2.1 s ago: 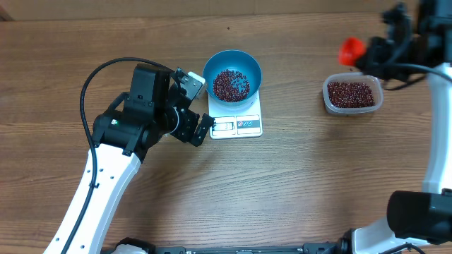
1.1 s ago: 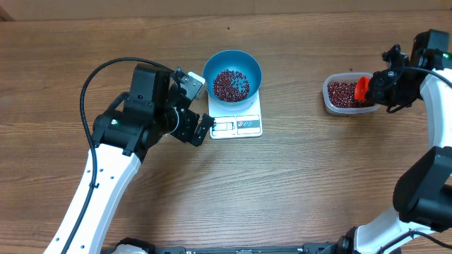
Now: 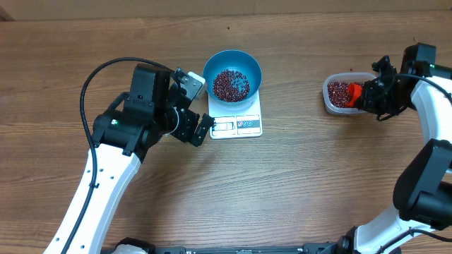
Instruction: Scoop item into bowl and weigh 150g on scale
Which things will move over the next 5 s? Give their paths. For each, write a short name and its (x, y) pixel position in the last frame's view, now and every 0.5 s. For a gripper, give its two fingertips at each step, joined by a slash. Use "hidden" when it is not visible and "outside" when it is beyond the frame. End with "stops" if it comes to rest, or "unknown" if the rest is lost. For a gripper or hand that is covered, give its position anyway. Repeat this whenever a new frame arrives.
red measuring scoop: (357, 95) (349, 93) (352, 92) (354, 90) (321, 84) (288, 77) (260, 73) (249, 72) (240, 72) (239, 73) (237, 74)
robot's right gripper: (353, 105)/(353, 105) (339, 106)/(339, 106) (347, 103)/(347, 103) (363, 105)/(363, 105) (344, 99)/(344, 99) (301, 87)/(301, 87) (270, 87)/(270, 87) (253, 87)/(253, 87) (251, 84)/(251, 84) stops

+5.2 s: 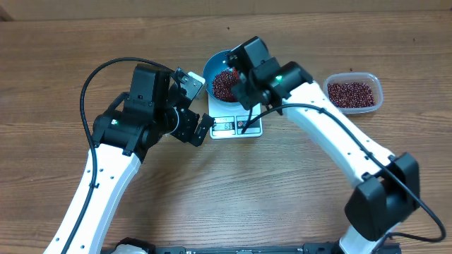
red measuring scoop: (237, 75) (323, 63) (356, 75) hidden hidden hidden hidden (350, 93) (335, 89) (310, 82) (286, 75)
robot's right gripper: (252, 84)/(252, 84) (330, 82)/(330, 82) (361, 93)/(361, 93) (359, 106)/(359, 106) (362, 108)/(362, 108) (346, 110)/(346, 110) (337, 107)/(338, 107) (346, 106)/(346, 106) (362, 104)/(362, 104) (349, 94)/(349, 94) (293, 91)/(293, 91)

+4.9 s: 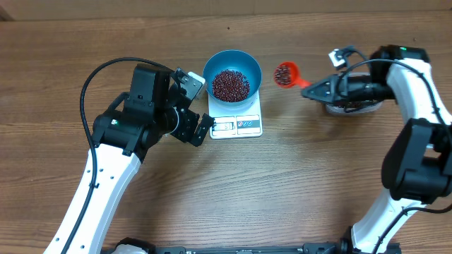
red measuring scoop: (290, 76) (267, 72) (244, 67) hidden hidden hidden (352, 47) (370, 75) (354, 92) (350, 95) (351, 95)
robot's right gripper: (305, 91)/(305, 91) (267, 92)/(267, 92) (255, 78)/(255, 78) (254, 82)/(254, 82) (255, 81)/(255, 81) (254, 81)/(254, 81) (352, 74)/(352, 74) (365, 98)/(365, 98) (354, 103)/(354, 103) (352, 99)/(352, 99) (352, 97)/(352, 97)

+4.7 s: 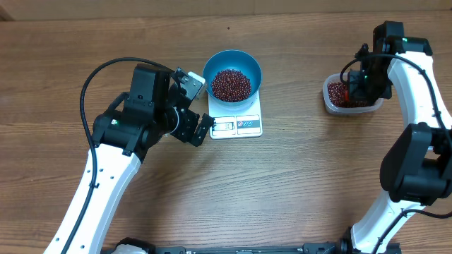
red measuring scoop: (350, 95) (352, 95) (353, 95) (365, 92) (360, 99) (348, 95) (349, 93) (353, 86) (315, 81) (278, 76) (251, 73)
robot's right gripper: (352, 98)/(352, 98) (351, 96)/(354, 96) (353, 96)/(353, 96) (365, 92)/(365, 92) (360, 100)/(360, 100) (345, 102)/(345, 102) (351, 100)/(351, 100) (364, 96)/(364, 96) (345, 86)/(345, 86) (291, 84)/(291, 84) (257, 78)/(257, 78)

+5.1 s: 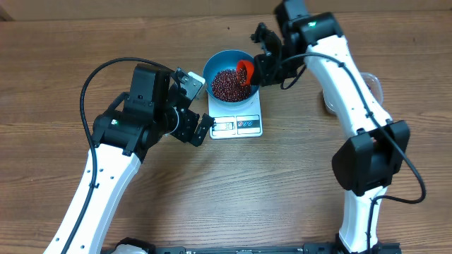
red measuring scoop: (246, 73) hidden hidden (375, 58) (363, 82) hidden hidden hidden (355, 92) (357, 94) (328, 79)
robot's right gripper: (256, 79)/(256, 79) (256, 73)/(256, 73) (262, 73)/(262, 73) (378, 77)/(378, 77) (363, 97)/(363, 97) (370, 102)/(371, 102) (361, 107)/(361, 107) (341, 109)/(341, 109) (348, 104)/(348, 104) (357, 106)/(357, 106) (334, 93)/(334, 93)

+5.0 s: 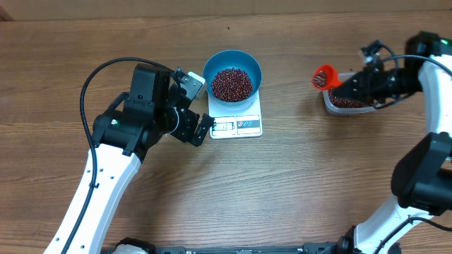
red measuring scoop: (328, 79) (271, 67) (246, 68) hidden hidden (366, 68) (358, 77) (347, 87) (344, 94) (351, 95) (350, 90)
robot's right gripper: (334, 93)/(334, 93) (280, 80)/(280, 80) (255, 81)/(255, 81) (256, 77)/(256, 77) (272, 71)/(273, 71) (363, 79)/(363, 79) (357, 103)/(357, 103) (346, 108)/(346, 108) (335, 108)/(335, 108) (354, 107)/(354, 107) (352, 103)/(352, 103)

